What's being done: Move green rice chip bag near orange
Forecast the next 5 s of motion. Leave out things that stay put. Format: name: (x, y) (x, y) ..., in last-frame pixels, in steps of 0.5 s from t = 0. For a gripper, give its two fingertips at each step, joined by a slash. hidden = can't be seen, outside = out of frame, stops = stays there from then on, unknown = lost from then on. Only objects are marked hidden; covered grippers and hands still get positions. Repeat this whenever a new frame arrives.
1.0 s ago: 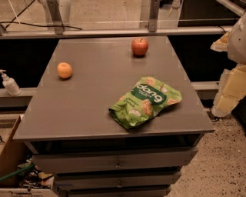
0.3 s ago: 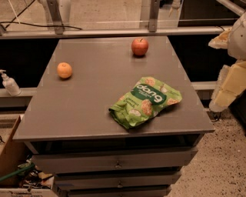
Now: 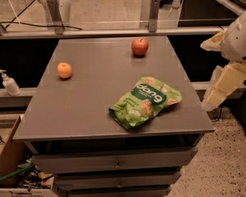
green rice chip bag: (144, 102) (144, 102) (144, 102) (144, 102) (144, 102) (144, 102) (144, 102) (143, 101) (141, 97) (141, 86) (138, 74)
robot gripper: (201, 46)/(204, 108) (189, 59)/(193, 119) (169, 82)/(174, 140) (166, 81)/(170, 139) (157, 80)/(157, 135) (148, 83)/(147, 134) (140, 86)/(136, 133) (138, 88)/(134, 127) (137, 87)/(133, 113) (137, 74)/(133, 96) (131, 62)/(129, 82)

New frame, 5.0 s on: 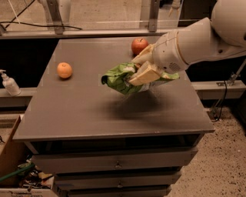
green rice chip bag: (138, 74) (133, 72) (121, 67) (110, 66) (101, 67) (94, 68) (88, 70) (90, 74) stops
robot gripper: (131, 62)/(129, 82) (127, 59)/(125, 79) (116, 55)/(116, 75) (104, 54)/(106, 73) (94, 56)/(97, 74) (86, 58)/(90, 75) (80, 59)/(85, 77) (82, 63)/(86, 81) (82, 64)/(86, 82) (81, 63)/(86, 82) (83, 54)/(94, 89)

